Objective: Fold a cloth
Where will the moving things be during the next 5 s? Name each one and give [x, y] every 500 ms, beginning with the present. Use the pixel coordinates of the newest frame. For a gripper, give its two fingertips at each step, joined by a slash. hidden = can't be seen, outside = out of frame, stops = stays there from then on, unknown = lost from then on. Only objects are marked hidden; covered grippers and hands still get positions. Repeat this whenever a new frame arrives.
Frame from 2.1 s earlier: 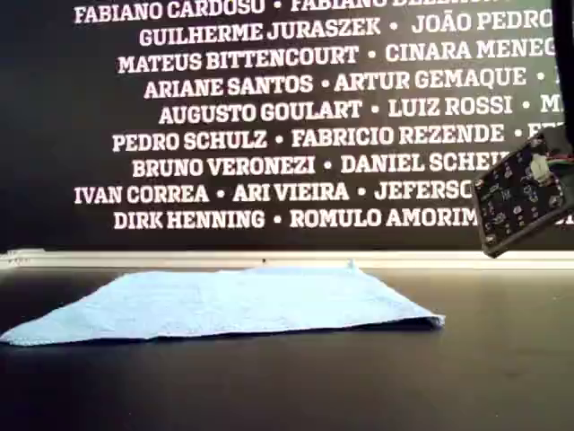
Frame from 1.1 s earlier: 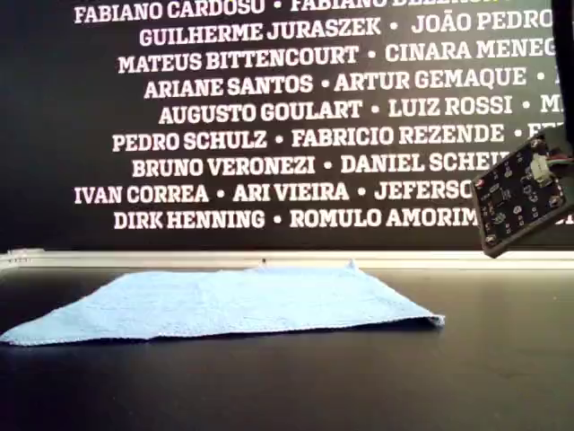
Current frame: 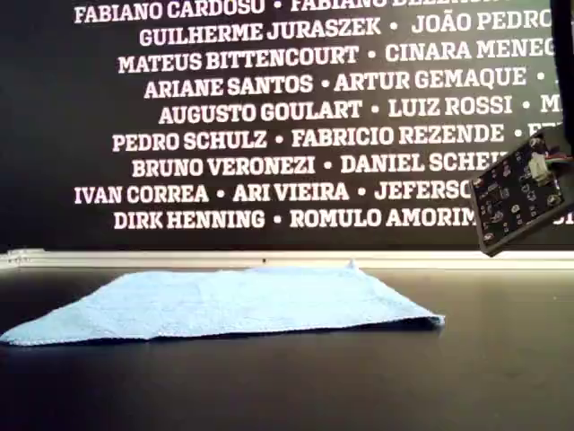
left gripper: outside outside outside outside [0, 330]/[48, 274] [3, 337]/[32, 283] [16, 339]/[55, 293] [23, 336]/[63, 294] [39, 324]/[75, 292] [38, 324]/[72, 294] [36, 322]/[53, 305]
right gripper: outside outside outside outside [498, 278]/[486, 258] [479, 276]/[468, 254] [455, 321]/[443, 292] [437, 325]/[425, 297] [424, 321]/[413, 295] [415, 320]/[403, 297] [417, 320]/[410, 306]

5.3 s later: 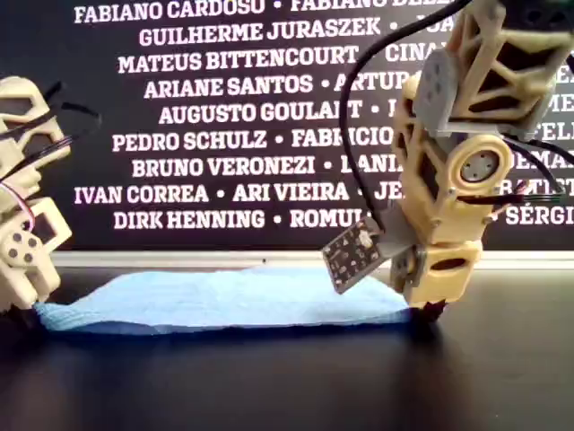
light blue cloth: [235, 301] [238, 301] [245, 301] [248, 302] [255, 293] [261, 284] [268, 274] [277, 262] [273, 268] [273, 270] [271, 276]
left gripper: [35, 321]/[41, 312] [33, 322]/[39, 312] [21, 325]/[27, 316] [18, 322]/[24, 313] [64, 299]/[70, 291] [110, 276]/[116, 270] [147, 255]/[154, 249] [152, 240]/[159, 235] [156, 242]/[162, 237] [158, 244]/[164, 240] [153, 243]/[161, 235]
right gripper: [419, 320]/[413, 312] [427, 321]/[421, 312] [441, 310]/[434, 304] [429, 301]/[423, 294] [420, 277]/[414, 272] [411, 253]/[406, 249] [406, 231]/[401, 227] [413, 212]/[408, 208] [403, 222]/[397, 218] [406, 226]/[401, 223] [408, 219]/[400, 215]

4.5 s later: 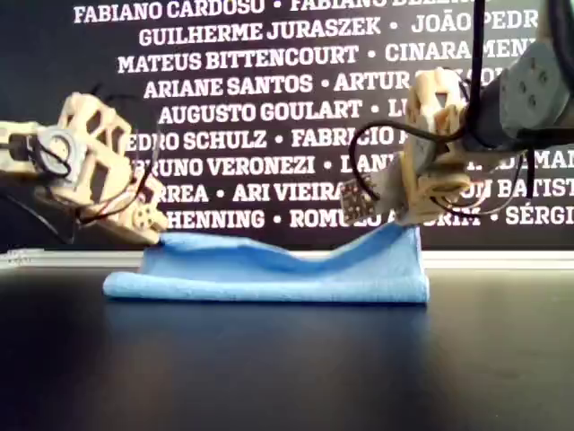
light blue cloth: [273, 270] [271, 276] [270, 281] stops
left gripper: [158, 244]/[164, 240] [153, 243]/[161, 235] [149, 241]/[158, 229] [146, 241]/[156, 226] outside outside outside outside outside outside [39, 298]/[72, 251]
right gripper: [406, 226]/[401, 223] [408, 219]/[400, 215] [409, 212]/[398, 207] [410, 208]/[397, 202] outside outside outside outside outside [541, 186]/[534, 175] [472, 291]/[462, 266]

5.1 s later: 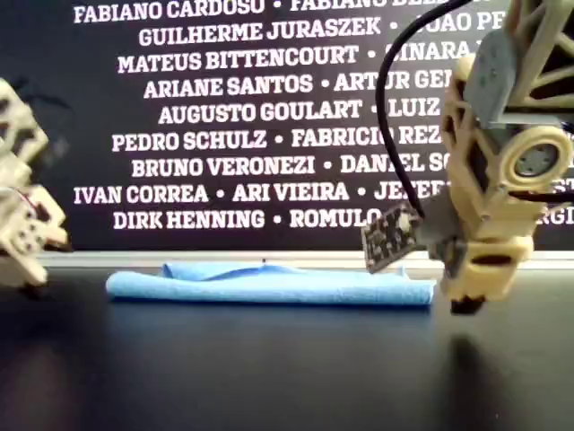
light blue cloth: [269, 285] [269, 285] [270, 285] [270, 285] [271, 285] [270, 285] [264, 286] [252, 288] [237, 295] [221, 305] [209, 314]
left gripper: [39, 298]/[72, 251] [89, 303]/[109, 257] [119, 299]/[135, 252] [121, 299]/[135, 258] [122, 299]/[135, 263] [123, 297]/[130, 282] [111, 298]/[118, 288] [83, 286]/[91, 277] outside outside outside
right gripper: [458, 312]/[448, 284] [439, 299]/[429, 273] [423, 310]/[410, 279] [421, 308]/[410, 284] [419, 307]/[411, 288] [419, 304]/[413, 296] [416, 299]/[411, 294] [409, 285]/[403, 280] [411, 284]/[404, 279] [421, 292]/[412, 288] [429, 286]/[418, 282]

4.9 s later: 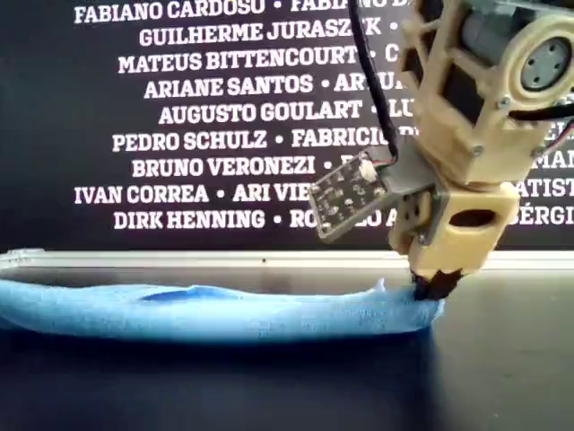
light blue cloth: [208, 313] [214, 318] [220, 323] [220, 323] [220, 323] [220, 323] [220, 323] [220, 323] [223, 323] [229, 323] [207, 321]
right gripper: [429, 299]/[418, 295] [428, 233]/[417, 228] [428, 167]/[416, 161] [505, 231]/[493, 224] [468, 303]/[453, 276] [446, 344]/[425, 310] [424, 352]/[401, 318] [419, 353]/[405, 334] [412, 332]/[403, 323] [402, 298]/[392, 291] [319, 284]/[310, 279]

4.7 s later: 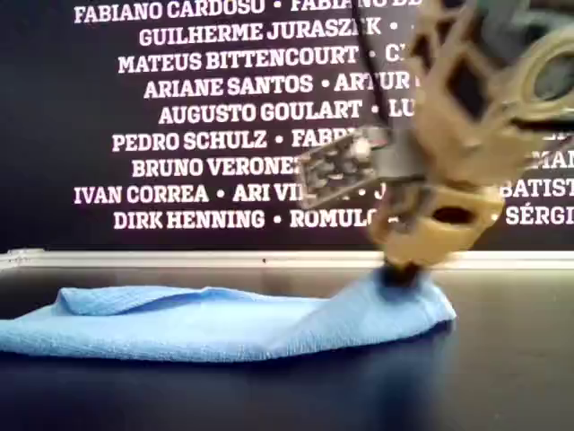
light blue cloth: [231, 322] [191, 320] [150, 317] [109, 314] stops
right gripper: [397, 284]/[387, 278] [267, 284]/[259, 279] [137, 285]/[131, 279] [7, 286]/[3, 279] [5, 296]/[0, 288] [17, 270]/[1, 246] [149, 201]/[127, 164] [450, 105]/[438, 90] outside outside outside

